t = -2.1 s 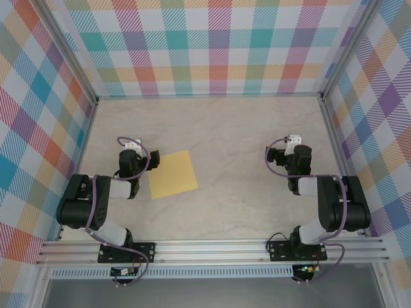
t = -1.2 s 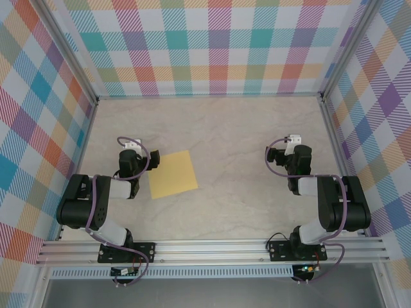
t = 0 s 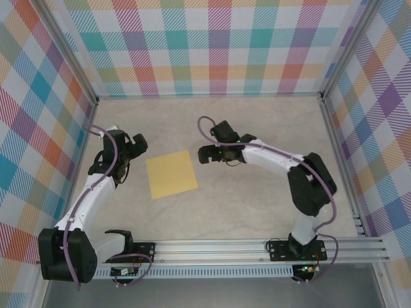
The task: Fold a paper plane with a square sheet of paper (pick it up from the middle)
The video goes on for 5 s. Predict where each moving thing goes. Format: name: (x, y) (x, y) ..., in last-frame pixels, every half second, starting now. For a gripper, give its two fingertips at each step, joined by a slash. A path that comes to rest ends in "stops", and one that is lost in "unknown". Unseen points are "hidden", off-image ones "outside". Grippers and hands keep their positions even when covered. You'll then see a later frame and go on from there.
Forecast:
yellow paper sheet: (171, 174) (173, 174) (180, 175) (211, 178) stops
robot's left gripper: (118, 151)/(139, 140) (116, 153)/(137, 141) (115, 156)/(135, 144) (115, 159)/(135, 146) (115, 158)/(135, 145) (117, 159)/(137, 147) (117, 160)/(137, 148) stops
robot's right gripper: (204, 156)/(225, 153) (181, 163)/(200, 154) (192, 168)/(209, 155) (224, 168)/(242, 157) (202, 171)/(224, 167) (203, 177)/(223, 173) (205, 177)/(224, 173) (201, 177)/(222, 172) (202, 178)/(221, 175) (202, 178)/(222, 174) (201, 183)/(223, 179)

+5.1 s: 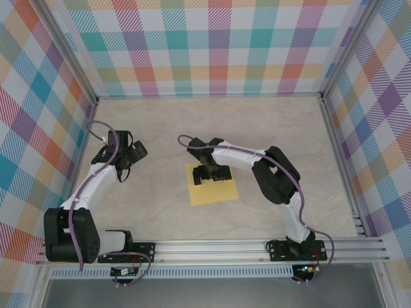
yellow paper sheet: (211, 182) (210, 182) (206, 176) (203, 172) (205, 175) (206, 176) (207, 176) (208, 177) (209, 177) stops
robot's left gripper: (119, 162)/(139, 150) (126, 165)/(145, 152) (149, 173)/(160, 163) (178, 171)/(184, 167) (196, 171)/(199, 169) (198, 173)/(199, 172) (199, 172)/(200, 172) (200, 172)/(202, 171) (196, 167)/(203, 163) stops
robot's right gripper: (201, 183)/(222, 180) (204, 183)/(220, 180) (200, 174)/(207, 174) (204, 169)/(209, 170) (207, 172)/(212, 174) (207, 175)/(215, 178) (206, 170)/(220, 172) (208, 175)/(220, 175) (213, 176)/(223, 176) (214, 175)/(223, 176) (217, 173)/(225, 175)

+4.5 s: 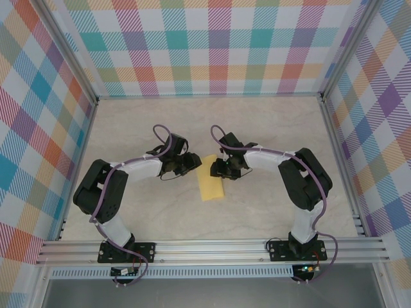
robot's left gripper: (193, 168)/(200, 164) (194, 167)/(201, 164) (195, 167)/(201, 164) (195, 168)/(201, 164) (195, 168)/(201, 164) (200, 170)/(204, 168) (201, 171)/(204, 169) (204, 172)/(207, 170) (205, 174)/(206, 173) (204, 174)/(206, 174) (204, 171)/(206, 170)

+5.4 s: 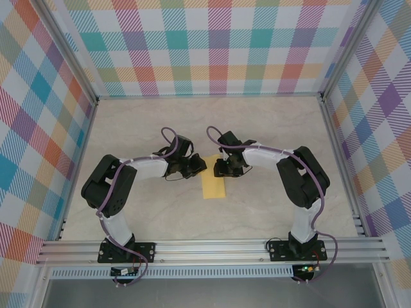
robot's right gripper: (218, 175)/(226, 175) (218, 175)/(226, 175) (218, 175)/(226, 175) (218, 175)/(226, 175) (218, 170)/(228, 171) (214, 171)/(217, 172) (215, 176)/(218, 177) (217, 177)/(219, 178) (217, 186)/(219, 186) (221, 192)/(223, 192) (223, 187)/(225, 188)

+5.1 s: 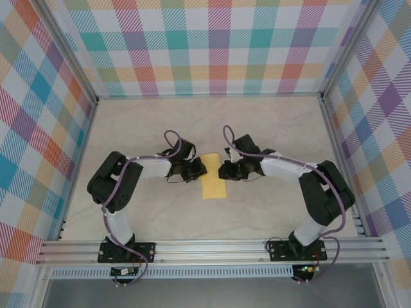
robot's right gripper: (220, 177)/(222, 177) (216, 163)/(218, 164) (214, 156)/(216, 157) (217, 155)/(219, 156) (218, 151)/(220, 152) (213, 176)/(214, 176) (216, 185)/(218, 185) (223, 194)/(225, 194) (216, 167)/(218, 168) (213, 161)/(215, 161) (214, 161)/(216, 161)

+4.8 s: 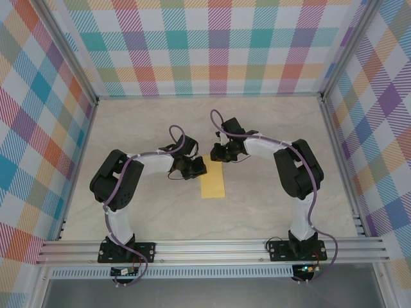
robot's left gripper: (204, 174)/(205, 173) (205, 171)/(206, 170) (215, 176)/(216, 175) (218, 183)/(219, 183) (220, 188)/(221, 187) stops
robot's right gripper: (212, 159)/(214, 159) (220, 162)/(222, 162) (225, 160)/(228, 161) (224, 171)/(226, 171) (222, 177)/(222, 177) (220, 177)/(222, 177) (221, 180)/(222, 181) (224, 171)/(225, 171) (230, 163)/(230, 163) (222, 181)/(223, 182) (225, 173)/(225, 174)

